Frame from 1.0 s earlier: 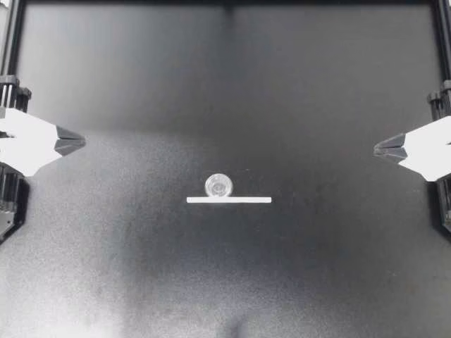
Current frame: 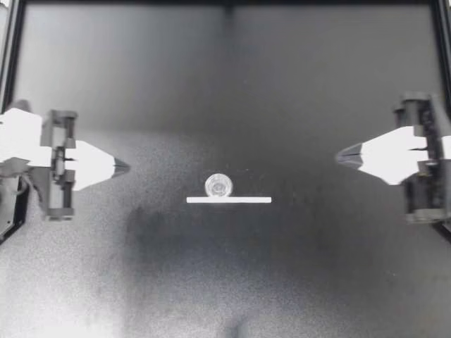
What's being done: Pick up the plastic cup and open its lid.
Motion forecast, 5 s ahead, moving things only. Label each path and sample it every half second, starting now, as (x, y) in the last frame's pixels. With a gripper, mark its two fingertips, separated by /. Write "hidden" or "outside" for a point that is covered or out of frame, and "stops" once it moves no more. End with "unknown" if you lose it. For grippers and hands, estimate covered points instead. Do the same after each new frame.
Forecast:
clear plastic cup: (218, 187) (218, 187) (218, 187) (218, 187) (218, 187) (219, 190) (219, 192) (218, 190) (217, 187) (224, 172) (227, 164)
clear round plastic lid: (218, 185) (218, 185) (218, 185) (218, 185) (218, 185) (223, 189) (226, 192) (225, 189) (223, 185) (227, 171) (229, 163)
left gripper: (130, 167)/(130, 169) (154, 158)/(156, 191) (187, 167)/(191, 199) (203, 172)/(206, 204) (213, 173)/(215, 205) (219, 176)/(221, 205) (225, 179)/(226, 204) (226, 180)/(227, 201) (224, 180)/(225, 197) (234, 168)/(234, 186) (237, 163)/(238, 179)
right gripper: (336, 156)/(336, 161) (290, 164)/(290, 168) (236, 175)/(236, 178) (223, 182)/(223, 185) (223, 183)/(223, 185) (226, 184)/(226, 187) (227, 185)/(227, 188) (228, 180)/(228, 183) (235, 167)/(235, 170) (258, 161)/(258, 165) (251, 161)/(252, 178)

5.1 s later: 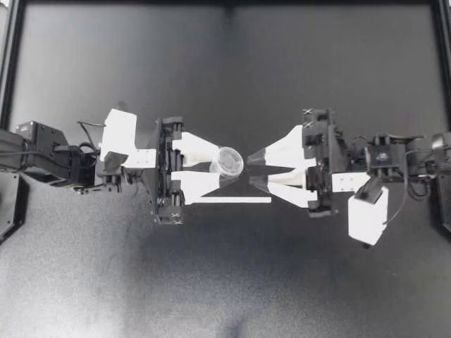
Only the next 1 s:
clear round plastic lid: (229, 161) (228, 158) (241, 163)
right gripper: (247, 161)/(249, 181) (240, 150)/(241, 172) (259, 125)/(254, 146)

